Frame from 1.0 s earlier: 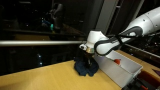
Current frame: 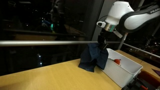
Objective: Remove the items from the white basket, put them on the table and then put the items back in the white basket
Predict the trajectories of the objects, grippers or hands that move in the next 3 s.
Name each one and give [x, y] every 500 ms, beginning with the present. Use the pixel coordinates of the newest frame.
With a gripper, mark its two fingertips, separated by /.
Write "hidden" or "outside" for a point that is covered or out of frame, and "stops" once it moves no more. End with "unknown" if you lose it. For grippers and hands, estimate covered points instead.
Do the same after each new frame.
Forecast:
dark blue cloth: [94, 57] [109, 49] [118, 50] [118, 54] [117, 58] [117, 61] [117, 64]
gripper: [98, 47]/[98, 48] [114, 38]/[114, 38] [122, 42]/[122, 42] [122, 47]/[122, 48] [122, 47]/[123, 51] stops

